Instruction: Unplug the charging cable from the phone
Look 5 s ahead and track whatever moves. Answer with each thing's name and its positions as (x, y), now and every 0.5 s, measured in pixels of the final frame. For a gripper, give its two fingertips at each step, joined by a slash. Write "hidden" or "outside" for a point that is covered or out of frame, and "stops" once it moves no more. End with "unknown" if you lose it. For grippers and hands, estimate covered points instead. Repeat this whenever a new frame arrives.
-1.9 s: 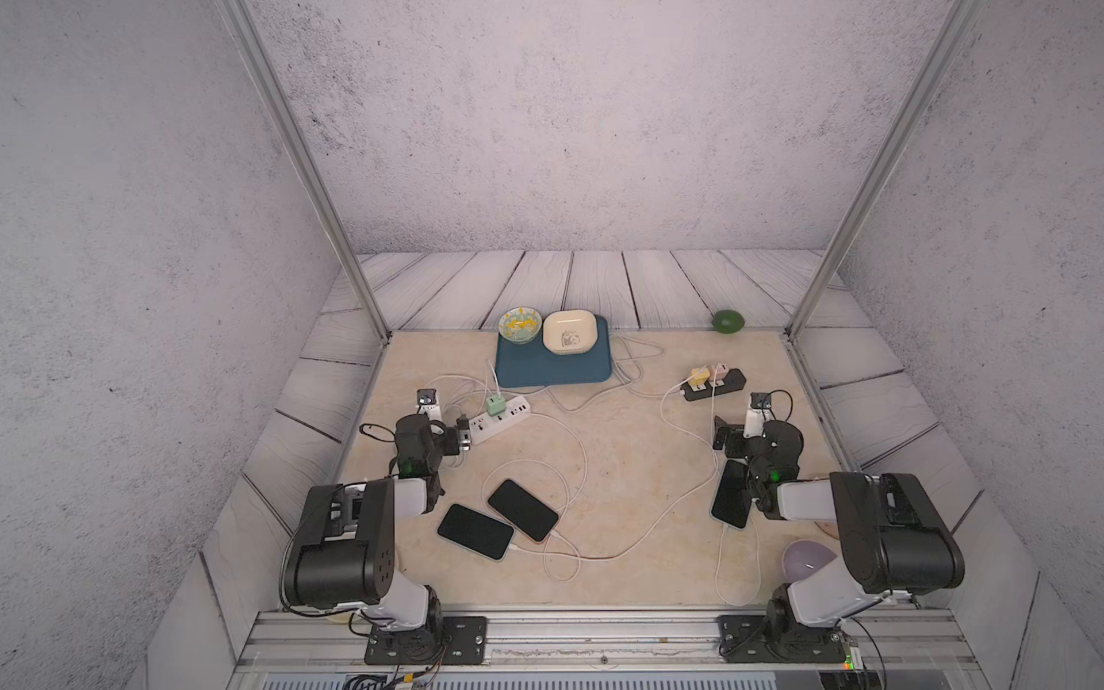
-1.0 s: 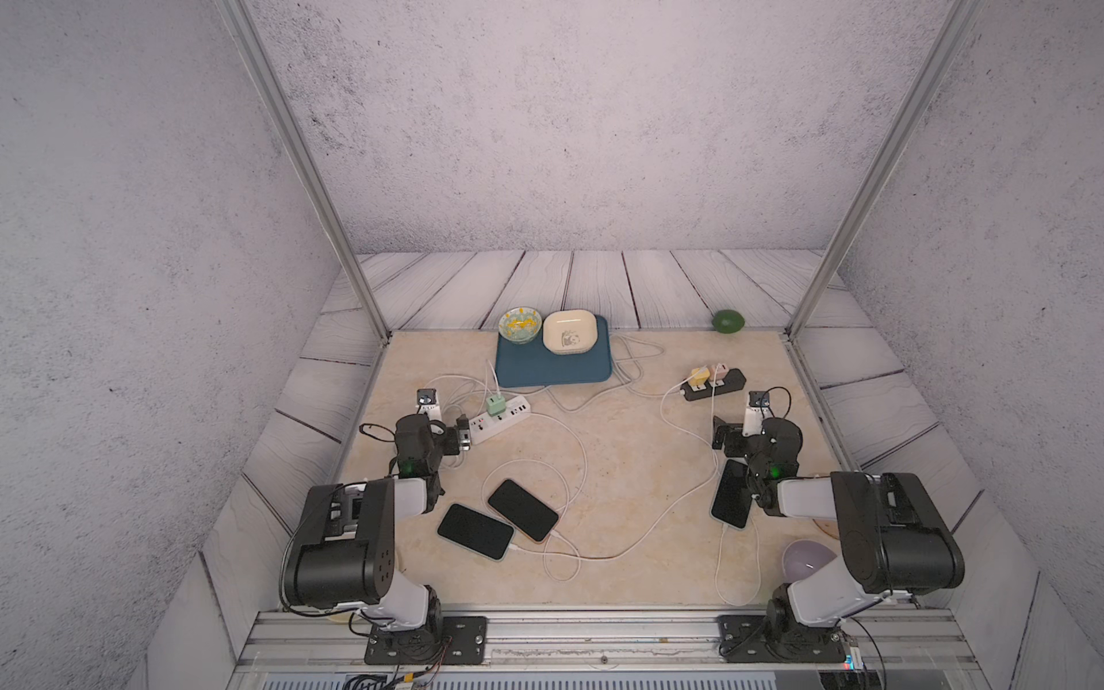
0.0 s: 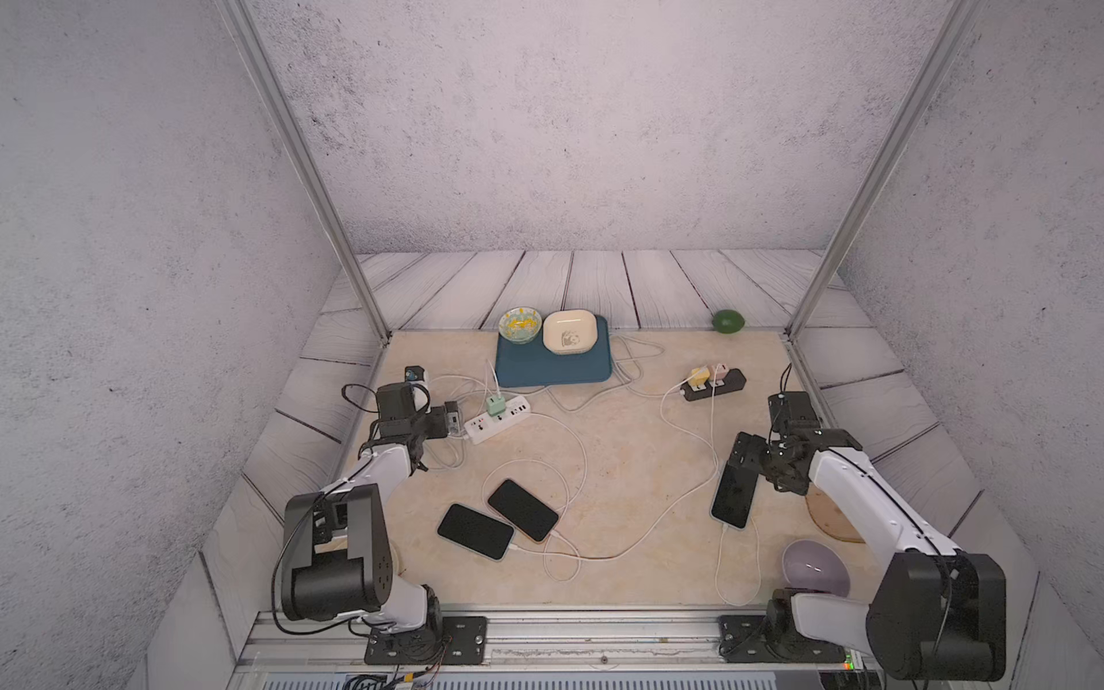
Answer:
phone in light blue case: (735, 493) (735, 493) (735, 493) (735, 493) (736, 493) (727, 470) (680, 438) (630, 423) (593, 414) (563, 406) (557, 403)
white charging cable: (731, 542) (731, 542) (731, 542) (731, 542) (731, 542) (727, 533) (710, 517) (688, 504) (668, 492) (651, 482) (648, 480)
robot's left gripper: (415, 411)/(456, 408) (415, 413)/(456, 409) (413, 413)/(454, 409) (411, 416)/(452, 411) (410, 419)/(450, 413) (418, 412)/(456, 407) (457, 400)/(486, 402) (509, 401)/(523, 416) (540, 408)/(548, 425) (552, 411)/(556, 430) (559, 413)/(561, 434)
robot's right gripper: (735, 458)/(781, 478) (727, 476)/(771, 499) (724, 480)/(767, 501) (720, 482)/(761, 502) (723, 483)/(756, 497) (723, 459)/(755, 473) (668, 431)/(693, 433) (605, 418)/(619, 413) (576, 405)/(582, 398) (560, 403)/(563, 396) (552, 404)/(554, 395)

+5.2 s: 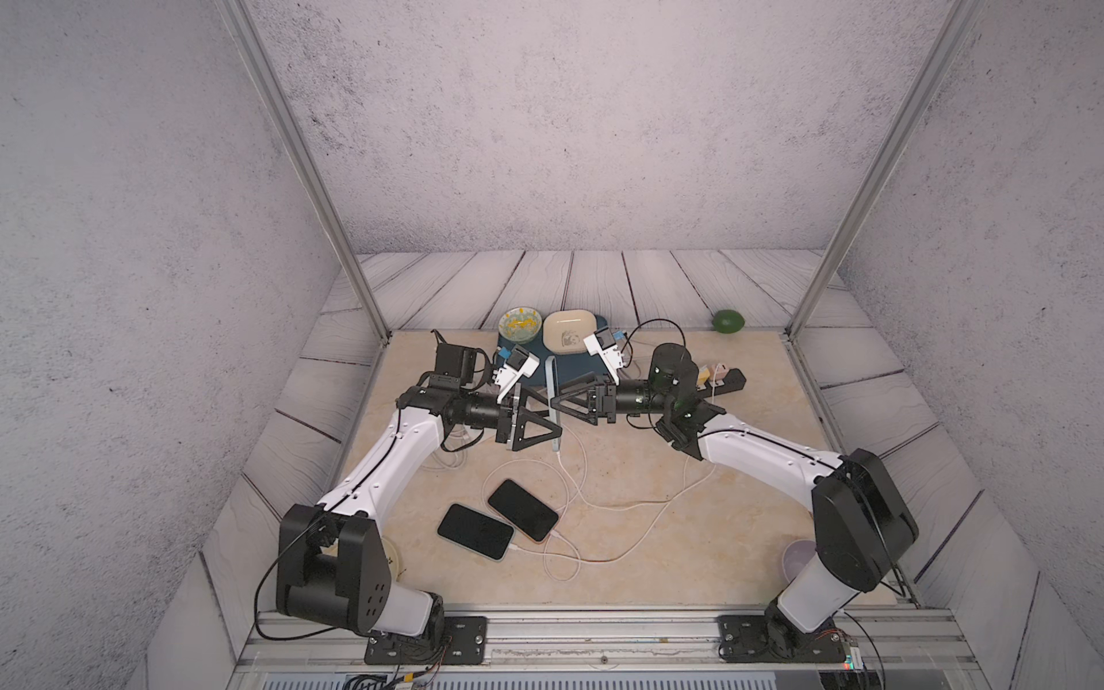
robot's left gripper: (559, 410)/(562, 432) (560, 416)/(562, 433) (560, 424)/(561, 441) (559, 418)/(562, 436) (560, 413)/(563, 432) (560, 413)/(563, 432) (560, 413)/(563, 432) (560, 413)/(563, 432) (559, 415)/(562, 436) (558, 424)/(559, 448) (557, 429)/(557, 455)
robot's right gripper: (551, 403)/(552, 394) (549, 403)/(550, 393) (554, 419)/(559, 401) (573, 453)/(579, 431) (563, 470)/(566, 451) (552, 472)/(554, 459) (552, 467)/(552, 466) (551, 474)/(551, 473) (559, 465)/(559, 464) (602, 425)/(603, 425) (616, 432)/(631, 431)

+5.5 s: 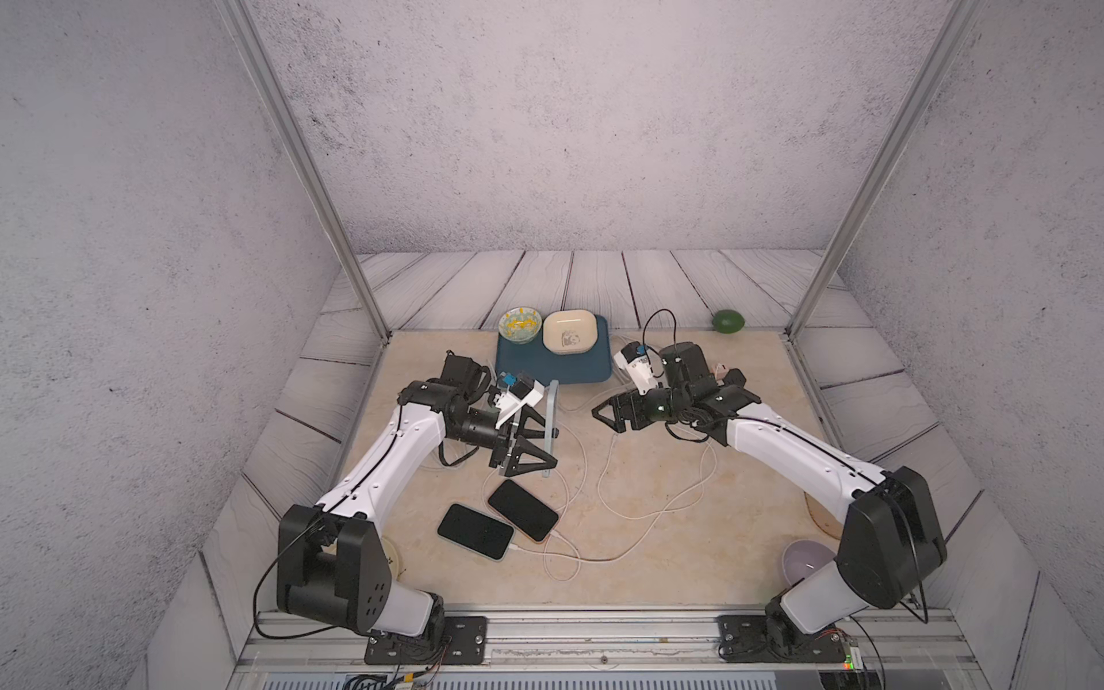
phone in light blue case: (550, 428) (556, 430) (559, 431) (561, 431) (562, 433) (589, 443) (634, 459) (653, 467) stops
robot's left gripper: (558, 435)/(557, 463) (563, 441)/(560, 471) (565, 443)/(562, 472) (566, 442)/(564, 472) (566, 444)/(565, 473) (559, 440)/(560, 480) (544, 426)/(551, 462) (530, 415)/(544, 446) (523, 413)/(539, 443) (514, 408)/(531, 438) (493, 400)/(514, 425)
robot's right gripper: (593, 414)/(619, 403) (574, 428)/(583, 405) (561, 444)/(564, 414) (553, 448)/(559, 417) (553, 443)/(558, 420) (574, 443)/(587, 428) (623, 455)/(650, 448) (635, 464)/(663, 454) (634, 465)/(663, 455) (628, 460)/(662, 447) (569, 482)/(598, 459)

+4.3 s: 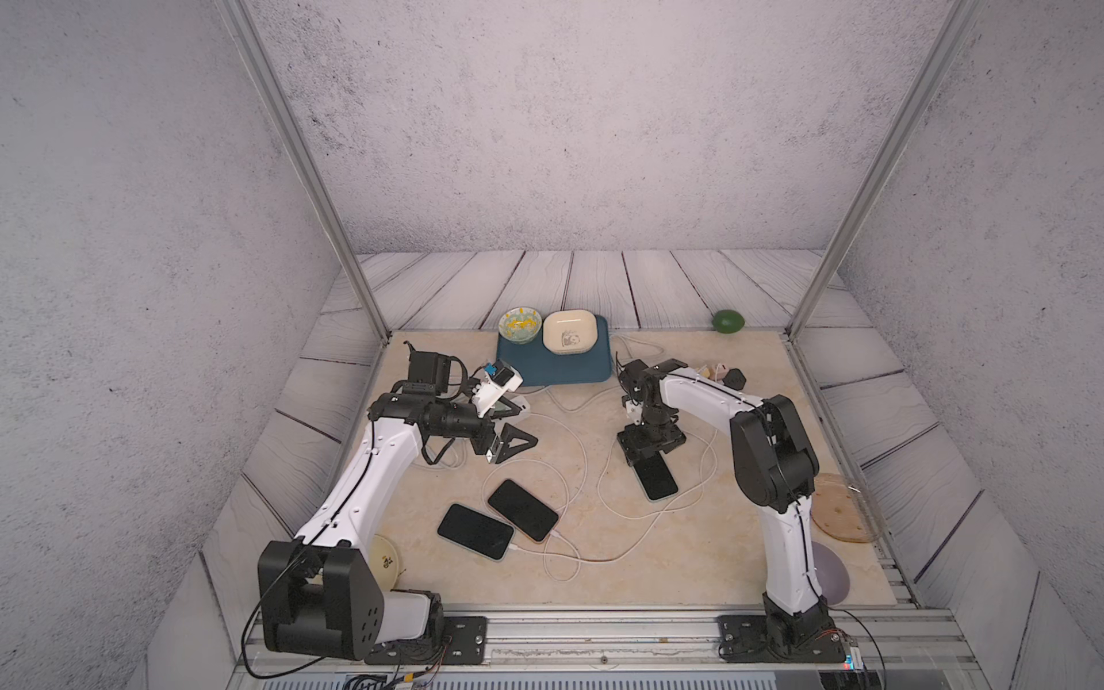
phone in pink case: (523, 509) (523, 509) (523, 509) (523, 509) (523, 509) (523, 509) (528, 505) (549, 484) stops
robot's left gripper: (519, 411)/(536, 441) (499, 404)/(519, 430) (488, 395)/(511, 421) stops
robot's right gripper: (631, 463)/(665, 452) (592, 464)/(623, 444) (546, 505)/(572, 478) (524, 523)/(549, 490) (522, 537)/(546, 501) (523, 534)/(545, 502) (526, 529)/(545, 501) (548, 469)/(560, 459) (547, 476)/(571, 457) (542, 481)/(573, 455) (537, 494)/(565, 465)

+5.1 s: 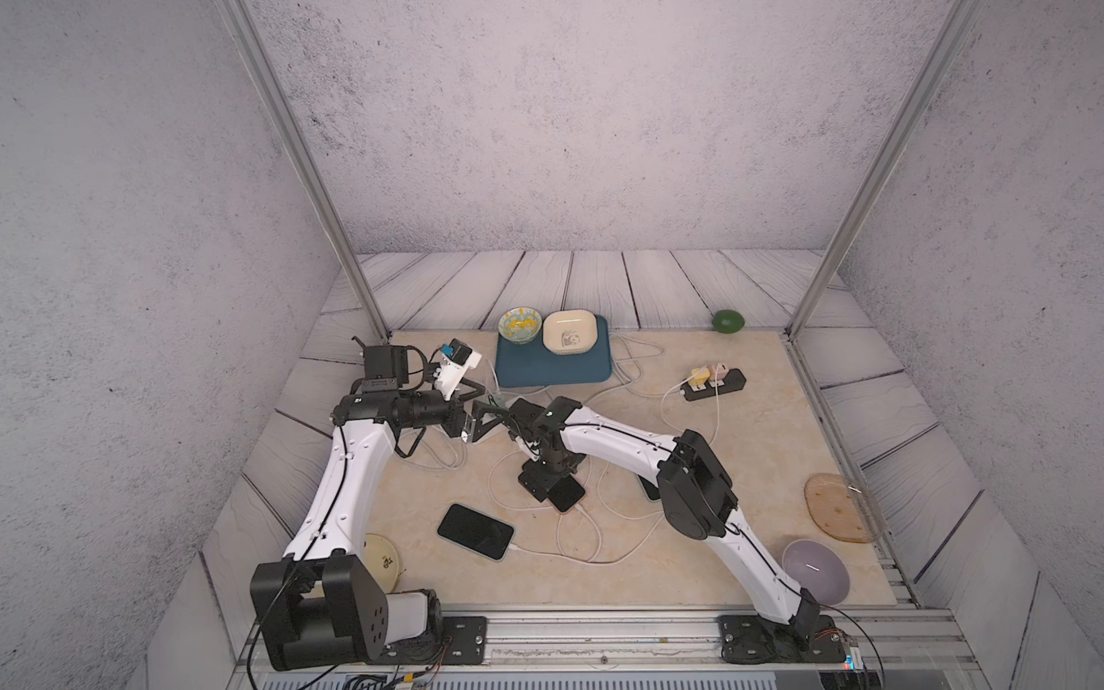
phone in pink case: (554, 480) (554, 480) (555, 468) (556, 449) (558, 430) (552, 418) (545, 427) stops
pinkish white charging cable: (555, 514) (555, 514) (553, 512) (548, 508) (543, 504) (537, 501) (533, 504) stops
robot's left gripper: (484, 390)/(508, 413) (484, 390)/(508, 413) (484, 390)/(508, 413) (484, 386)/(508, 408) (491, 383)/(512, 400) (518, 388)/(533, 402) (538, 400)/(546, 418) (543, 407)/(549, 425) stops
robot's right gripper: (537, 495)/(566, 466) (542, 496)/(565, 472) (546, 489)/(569, 467) (556, 443)/(581, 432) (553, 432)/(567, 427) (547, 422)/(549, 414) (541, 434)/(540, 424) (539, 438)/(537, 426) (539, 440)/(537, 428) (543, 456)/(541, 439) (547, 480)/(545, 465)

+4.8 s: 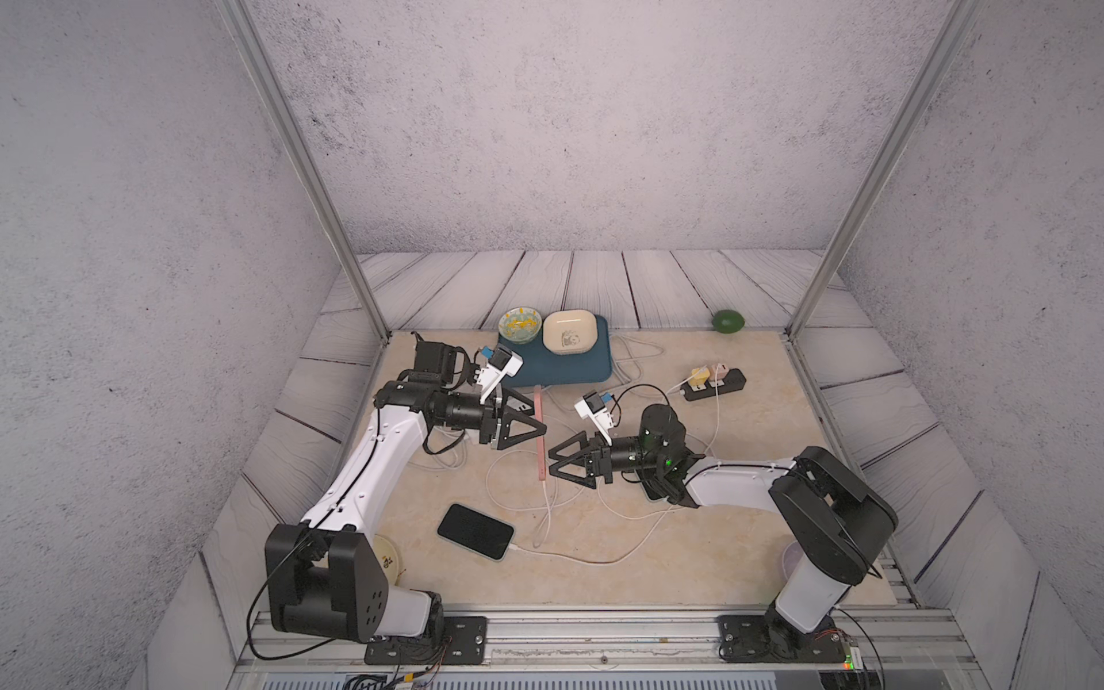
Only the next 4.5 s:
pinkish white charging cable: (530, 507) (528, 507) (527, 508) (527, 507) (534, 497) (540, 487) (549, 486) stops
robot's right gripper: (550, 471)/(549, 456) (540, 492)/(541, 478) (540, 495)/(540, 491) (537, 502)/(538, 502) (546, 498)/(546, 497) (567, 469)/(569, 468) (582, 470)/(593, 467) (569, 461)/(589, 448) (553, 476)/(562, 453) (541, 473)/(545, 447)

